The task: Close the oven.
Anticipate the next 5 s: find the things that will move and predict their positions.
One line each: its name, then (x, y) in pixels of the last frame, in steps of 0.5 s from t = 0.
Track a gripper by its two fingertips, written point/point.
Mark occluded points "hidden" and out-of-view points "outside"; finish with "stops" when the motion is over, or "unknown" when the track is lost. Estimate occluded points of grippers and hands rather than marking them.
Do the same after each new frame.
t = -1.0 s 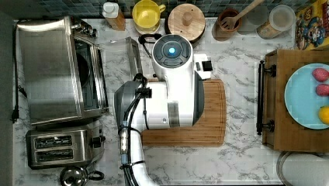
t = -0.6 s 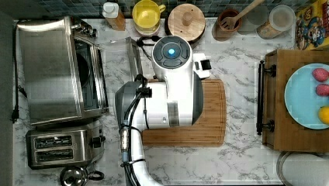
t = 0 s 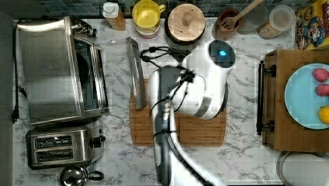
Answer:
glass toaster oven door: (121, 76) (121, 76) (121, 76) (121, 76) (121, 76) (121, 76) (121, 76) (120, 76) (120, 76) (117, 75) (108, 75)
robot gripper: (174, 86)/(174, 90) (162, 89)/(163, 93) (155, 83)/(156, 87) (151, 77)/(152, 81) (146, 75)/(148, 79) (138, 77)/(139, 80) (136, 76)/(137, 80) (135, 76)/(136, 80) (135, 76)/(136, 80) (130, 76)/(131, 79) (117, 73)/(118, 77)

